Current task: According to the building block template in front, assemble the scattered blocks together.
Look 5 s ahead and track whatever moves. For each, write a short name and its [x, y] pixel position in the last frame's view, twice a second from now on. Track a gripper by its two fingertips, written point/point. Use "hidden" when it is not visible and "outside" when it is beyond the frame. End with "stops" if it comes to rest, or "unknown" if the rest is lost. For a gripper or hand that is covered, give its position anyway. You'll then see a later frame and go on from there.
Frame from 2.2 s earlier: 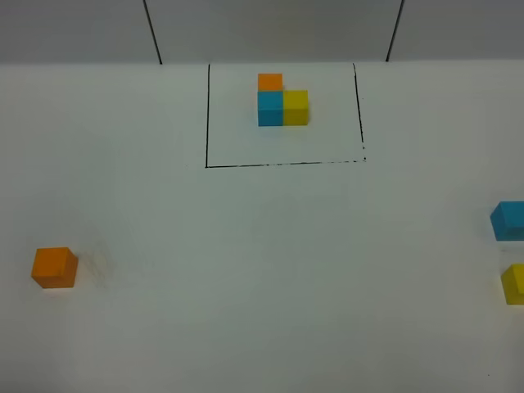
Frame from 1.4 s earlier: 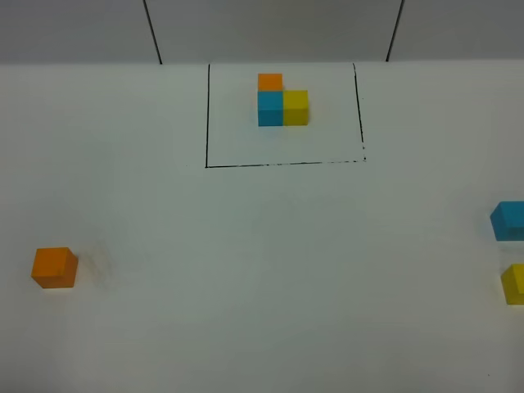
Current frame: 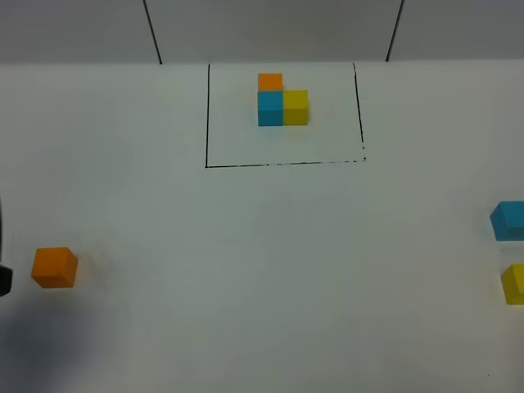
orange block: [55, 268] [55, 268] [55, 268] [55, 268] [51, 266] [57, 256] [113, 228] [193, 193] [256, 175] [287, 182] [289, 192]
left gripper: [5, 293]/[2, 287] [50, 270]/[38, 263] [64, 272]/[8, 263] [71, 281]/[6, 279] [62, 281]/[18, 281] [65, 270]/[30, 266] [118, 246]/[93, 230] [195, 218]/[185, 188] [254, 200]/[254, 169] [282, 208]/[287, 175] [286, 219]/[289, 185]

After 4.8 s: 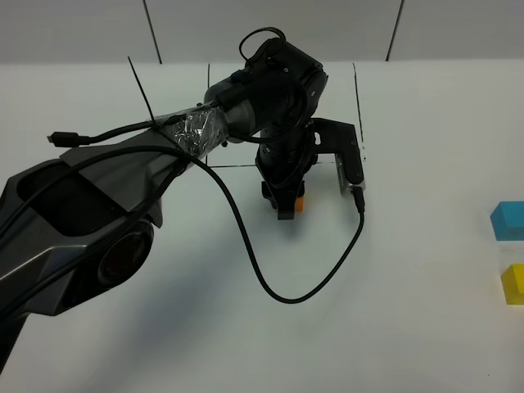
left gripper: [286, 219]/[289, 185] [287, 219]/[289, 185] [290, 214]/[289, 179] [287, 183]/[286, 152] [223, 120]/[232, 106] [72, 145]/[71, 130] outside outside outside outside outside

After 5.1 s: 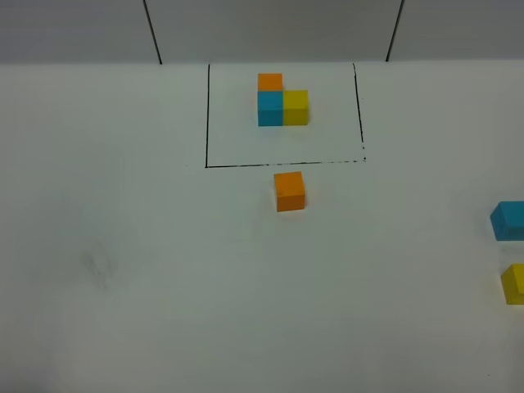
blue block: [511, 221] [511, 221] [511, 221] [511, 221] [511, 221] [511, 221] [511, 221] [511, 221] [502, 218] [459, 213] [391, 222]
right gripper: outside outside outside outside [488, 215]/[512, 218] [489, 226]/[522, 219] [485, 232]/[522, 224] [493, 235]/[522, 228] [492, 233]/[516, 225] [448, 230]/[480, 224] [373, 239]/[409, 239]

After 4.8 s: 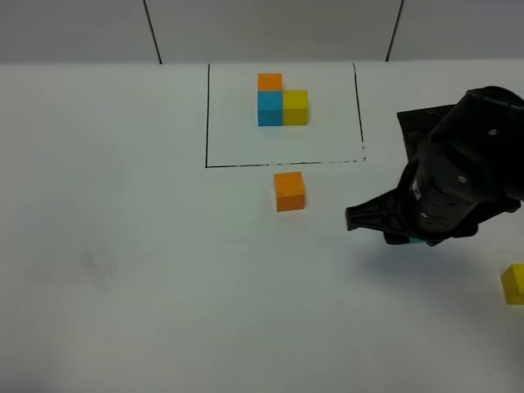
blue block: [415, 223] [340, 222] [309, 229] [298, 231] [295, 223] [293, 219] [292, 217] [289, 218] [274, 223] [279, 220] [283, 219]
right gripper: [397, 241]/[433, 241] [323, 236]/[359, 235] [292, 243]/[328, 240] [281, 247]/[317, 242] [278, 242]/[313, 236] [276, 238]/[312, 233] [274, 236]/[310, 231] [271, 235]/[307, 231] [257, 235]/[293, 236] [260, 235]/[299, 234] [265, 230]/[313, 226]

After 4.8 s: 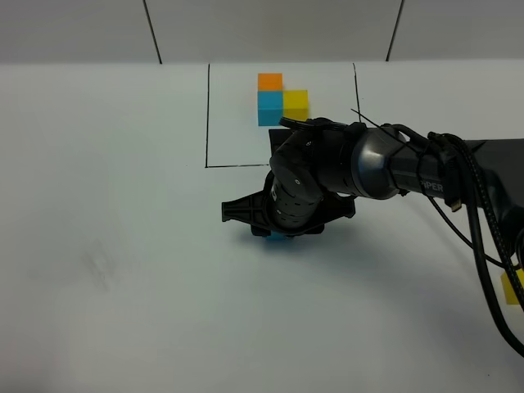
yellow block: [521, 284] [521, 284] [521, 284] [521, 284] [521, 284] [521, 284] [521, 284] [515, 282] [456, 255] [397, 228] [354, 211]
right gripper: [261, 235]/[303, 233] [270, 225]/[325, 219] [362, 225]/[422, 219] [460, 236]/[507, 229] [494, 260]/[522, 252] [507, 287]/[522, 279] [500, 303]/[522, 293] [507, 301]/[517, 291] [456, 272]/[459, 256] [405, 243]/[400, 221] [365, 225]/[358, 200]

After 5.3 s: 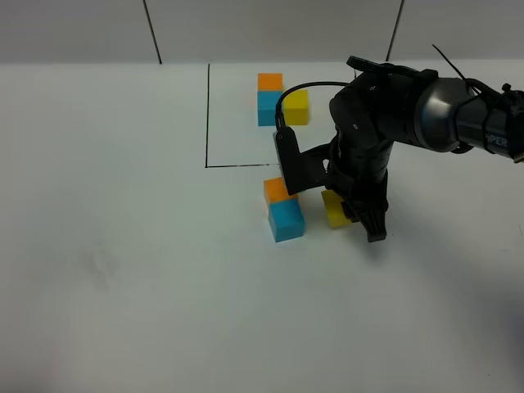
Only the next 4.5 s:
orange block: [281, 195] [281, 195] [277, 195] [270, 195] stops
blue block: [287, 219] [286, 219] [280, 221] [270, 219] stops
yellow block: [339, 208] [326, 211] [308, 217] [299, 218] stops
right gripper: [350, 221]/[343, 197] [337, 225]/[330, 200] [320, 232]/[315, 207] [310, 233]/[308, 207] [310, 233]/[308, 205] [361, 205]/[355, 170] [481, 129]/[460, 121] outside outside outside

